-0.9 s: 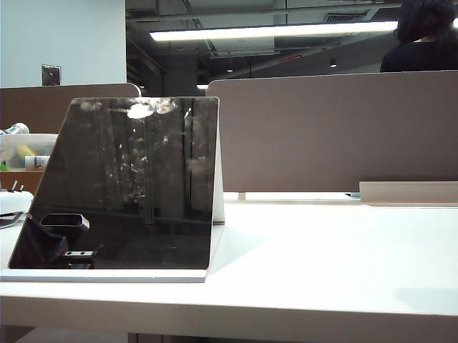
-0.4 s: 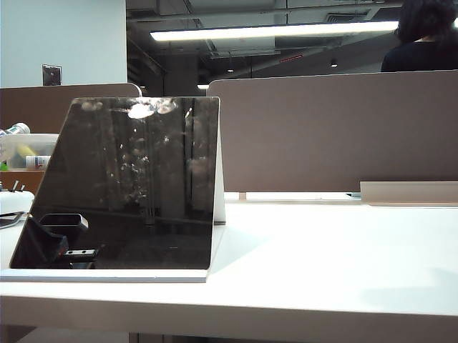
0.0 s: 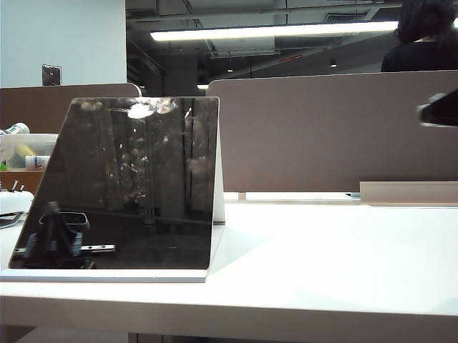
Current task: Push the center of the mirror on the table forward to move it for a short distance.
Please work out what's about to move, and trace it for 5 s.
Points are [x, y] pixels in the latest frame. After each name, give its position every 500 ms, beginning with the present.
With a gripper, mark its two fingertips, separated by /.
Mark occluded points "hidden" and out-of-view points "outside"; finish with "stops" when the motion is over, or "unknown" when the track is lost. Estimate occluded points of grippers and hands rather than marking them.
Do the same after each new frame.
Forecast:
rectangular tabletop mirror: [120, 191] [120, 191] [120, 191] [120, 191] [120, 191] [134, 187] [158, 180] [184, 174] [199, 172] stops
robot's left gripper: outside outside [6, 45]/[6, 45] [61, 105]/[61, 105] [116, 127]/[116, 127] [119, 166]/[119, 166] [165, 177]/[165, 177] [188, 180]/[188, 180] [201, 185]/[201, 185] [189, 92]/[189, 92] outside
robot's right gripper: [423, 117]/[423, 117] [402, 131]/[402, 131] [402, 131]/[402, 131] [401, 134]/[401, 134] [401, 135]/[401, 135] [401, 135]/[401, 135] [413, 155]/[413, 155] outside outside outside outside

